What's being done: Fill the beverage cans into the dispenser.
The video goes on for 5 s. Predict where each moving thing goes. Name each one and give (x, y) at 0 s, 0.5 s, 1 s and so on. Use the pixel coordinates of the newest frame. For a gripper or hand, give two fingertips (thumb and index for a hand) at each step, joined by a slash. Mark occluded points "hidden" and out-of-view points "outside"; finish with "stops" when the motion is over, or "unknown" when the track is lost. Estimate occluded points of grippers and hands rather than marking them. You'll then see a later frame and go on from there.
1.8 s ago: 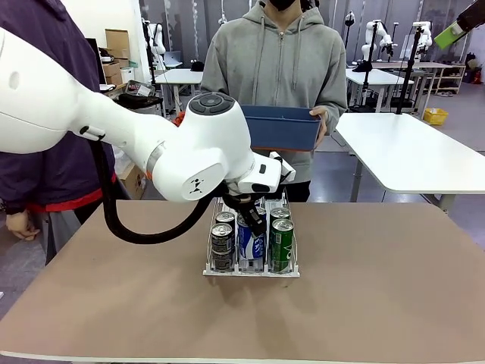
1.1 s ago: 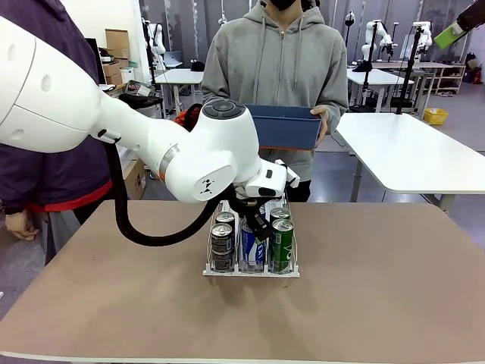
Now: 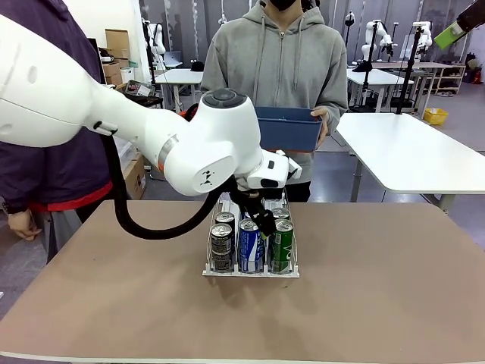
green can with white label: hidden hidden hidden hidden hidden hidden hidden hidden (283, 107) (290, 91) (298, 72)
blue plastic bin: (277, 129) (277, 128) (277, 128) (277, 127) (276, 121) (271, 120) (274, 124) (275, 126) (276, 127) (273, 127) (270, 127)
hand on the right: (311, 114)/(318, 143) (311, 113)/(318, 142) (311, 112)/(318, 140) (311, 110)/(318, 139) (306, 89)/(305, 104) (293, 91)/(288, 102) (279, 101)/(272, 113) (280, 100)/(275, 115) (285, 97)/(283, 114) (293, 84)/(289, 98) (301, 69)/(293, 79)
bystander's left hand: (40, 230)/(33, 239) (39, 231)/(33, 239) (40, 231)/(33, 239) (40, 231)/(33, 239) (40, 231)/(33, 239) (40, 231)/(33, 239) (38, 231)/(32, 239) (38, 232)/(32, 240) (37, 232)/(31, 240) (29, 227)/(23, 235) (19, 222)/(12, 229)
robot's left gripper: (265, 235)/(246, 211) (268, 227)/(247, 202) (268, 227)/(246, 202) (261, 206)/(240, 186) (215, 149)/(193, 133) (191, 114)/(168, 102) (187, 104)/(164, 93) (191, 97)/(168, 89) (187, 73)/(167, 70) (182, 62)/(165, 58) (184, 62)/(166, 58)

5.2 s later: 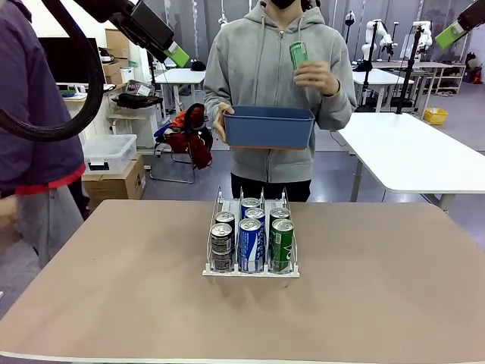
green can with white label: (302, 64) (324, 71) (347, 78) (369, 86) (372, 87) (374, 90) stops
blue plastic bin: (268, 127) (260, 129) (252, 130) (243, 132) (250, 128) (258, 128) stops
hand on the left: (233, 112)/(226, 140) (225, 113)/(217, 141) (217, 115)/(208, 142) (208, 116)/(199, 143) (215, 112)/(207, 140) (222, 112)/(214, 140) stops
hand on the right: (305, 63)/(295, 71) (320, 71)/(319, 82) (334, 78)/(344, 93) (349, 86)/(368, 104) (351, 85)/(369, 106) (355, 87)/(371, 109) (357, 88)/(373, 110) (356, 88)/(372, 110) stops
bystander's left hand: (15, 219)/(8, 227) (29, 203)/(22, 211) (42, 187)/(36, 195) (55, 171)/(50, 180) (177, 144)/(172, 153) outside outside outside outside outside outside
robot's right gripper: (449, 40)/(437, 45) (449, 40)/(437, 45) (449, 40)/(437, 45) (449, 40)/(437, 45) (449, 40)/(437, 45) (448, 41)/(436, 46) (428, 50)/(416, 55) (407, 59)/(395, 64) (395, 69)/(383, 74) (388, 80)/(377, 82) (386, 82)/(375, 83)

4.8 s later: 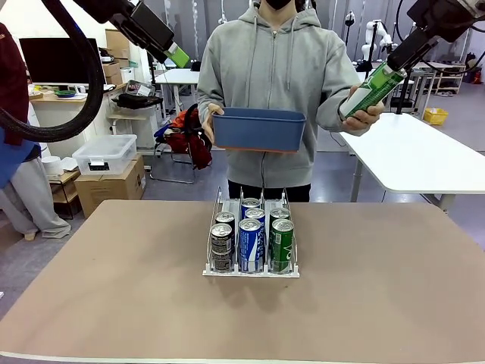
green can with white label: (373, 91) (373, 92) (370, 93) (370, 93) (371, 93) (371, 95) (371, 96) (371, 101) (373, 114) (367, 137) (337, 184)
blue plastic bin: (259, 130) (259, 130) (258, 129) (258, 129) (258, 128) (250, 130) (244, 132) (245, 133) (254, 130) (263, 128) (269, 130)
hand on the left: (223, 113)/(214, 140) (223, 113)/(214, 140) (223, 112)/(214, 140) (222, 112)/(214, 140) (222, 111)/(214, 140) (216, 113)/(206, 140) (209, 115)/(200, 142) (209, 116)/(201, 143) (220, 114)/(211, 141) (229, 113)/(221, 140) (235, 114)/(226, 141)
hand on the right: (352, 89)/(368, 110) (353, 89)/(370, 110) (351, 90)/(367, 111) (351, 90)/(367, 111) (351, 89)/(368, 111) (353, 80)/(387, 120) (360, 86)/(404, 129) (355, 99)/(393, 135) (327, 105)/(344, 137) (305, 111)/(306, 140) (308, 115)/(311, 143)
robot's right gripper: (385, 83)/(374, 84) (377, 87)/(375, 87) (380, 86)/(375, 87) (383, 85)/(375, 86) (383, 85)/(375, 86) (383, 85)/(375, 87) (382, 86)/(375, 87) (382, 86)/(375, 88) (384, 90)/(378, 92) (380, 123)/(372, 129) (344, 173)/(332, 181)

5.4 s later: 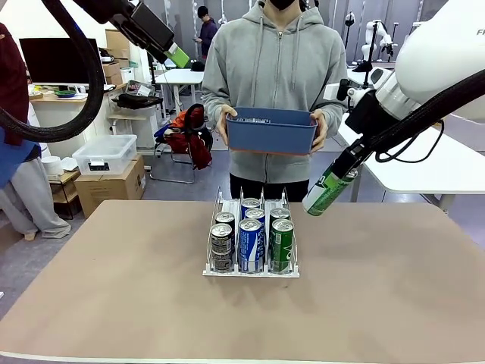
green can with white label: (330, 189) (330, 205) (322, 229) (308, 237) (299, 240) (293, 243) (288, 242) (288, 239) (287, 240) (284, 245) (282, 246)
green soda can: (282, 246) (282, 246) (282, 246) (282, 246) (282, 246) (281, 244) (282, 239) (283, 235) stops
green soda can: (280, 233) (280, 233) (280, 233) (280, 233) (280, 233) (280, 232) (278, 227) (277, 223) stops
robot's right gripper: (340, 176)/(329, 184) (340, 188)/(328, 196) (332, 215)/(319, 225) (316, 223)/(301, 233) (308, 227)/(294, 236) (305, 230)/(291, 239) (297, 226)/(283, 235) (298, 221)/(285, 229) (297, 226)/(284, 234) (293, 232)/(280, 240) (300, 224)/(280, 237)

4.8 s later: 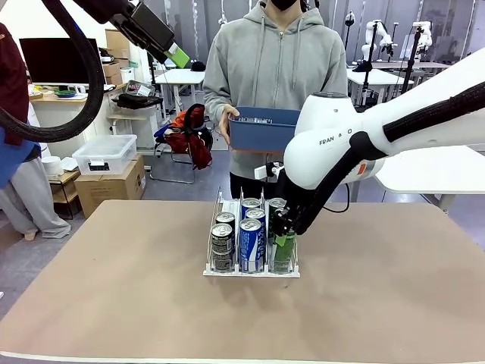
black can with lime band: (254, 125) (254, 125) (253, 125) (254, 126) (253, 125) hidden hidden (256, 116) (256, 91) (228, 77) (181, 84)
blue plastic bin: (273, 130) (273, 130) (272, 130) (274, 130) (273, 129) (272, 128) (272, 128) (270, 128) (273, 126) (267, 124) (252, 124)
hand on the left: (239, 115)/(230, 142) (238, 114)/(230, 142) (238, 114)/(229, 141) (239, 114)/(231, 142) (239, 112)/(230, 141) (243, 108)/(232, 137) (261, 108)/(256, 118) (260, 113)/(260, 120) (258, 87)/(264, 93) (234, 74)/(232, 81) (196, 79)/(180, 92)
hand on the right: outside outside outside outside (313, 117)/(314, 147) (312, 115)/(313, 144) (311, 114)/(312, 144) (310, 112)/(311, 143) (312, 116)/(313, 145) (306, 116)/(306, 145) (293, 114)/(292, 144)
robot's right gripper: (297, 229)/(279, 241) (306, 212)/(283, 225) (309, 207)/(285, 219) (306, 206)/(285, 219) (331, 162)/(319, 172) (365, 113)/(350, 118) (384, 72)/(364, 74) (386, 65)/(366, 67) stops

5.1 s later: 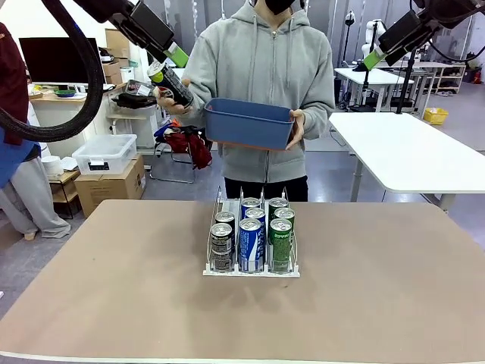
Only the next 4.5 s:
black can with lime band: (171, 85) (180, 88) (188, 92) (190, 93) (193, 96) (192, 98) (190, 98) stops
blue plastic bin: (249, 124) (251, 127) (266, 130) (269, 130) stops
hand on the left: (189, 80)/(170, 94) (198, 87)/(175, 99) (206, 91)/(183, 105) (209, 91)/(187, 107) (212, 94)/(189, 110) (211, 95)/(188, 112) (209, 95)/(186, 112) (208, 94)/(186, 110) stops
hand on the right: (290, 114)/(289, 144) (293, 116)/(292, 147) (308, 122)/(307, 151) (311, 124)/(309, 152) stops
robot's left gripper: (183, 63)/(166, 59) (183, 63)/(166, 59) (183, 63)/(166, 59) (183, 63)/(166, 59) (183, 74)/(165, 63) (180, 80)/(163, 66) (187, 86)/(169, 72) (191, 92)/(173, 78) stops

